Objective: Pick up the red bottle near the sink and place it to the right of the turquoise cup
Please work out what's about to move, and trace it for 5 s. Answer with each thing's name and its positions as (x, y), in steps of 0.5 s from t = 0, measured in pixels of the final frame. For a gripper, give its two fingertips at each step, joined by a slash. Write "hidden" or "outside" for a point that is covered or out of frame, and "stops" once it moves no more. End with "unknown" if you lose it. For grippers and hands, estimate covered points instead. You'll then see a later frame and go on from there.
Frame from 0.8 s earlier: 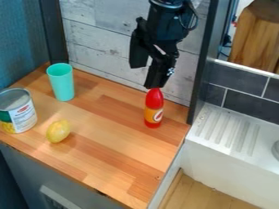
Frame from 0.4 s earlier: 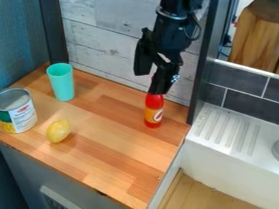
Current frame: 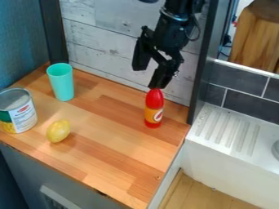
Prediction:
red bottle: (154, 106) (154, 106) (152, 105) (131, 84) (105, 71) (89, 86) (87, 89) (92, 90) stops
black robot gripper: (139, 69)/(156, 87) (143, 78)/(156, 90) (142, 84)/(152, 91) (120, 64)/(129, 70) (94, 51)/(104, 57) (82, 66)/(92, 72) (79, 69)/(89, 74) (83, 71)/(92, 76) (78, 74)/(97, 82) (52, 72)/(71, 83) (26, 70)/(44, 83)

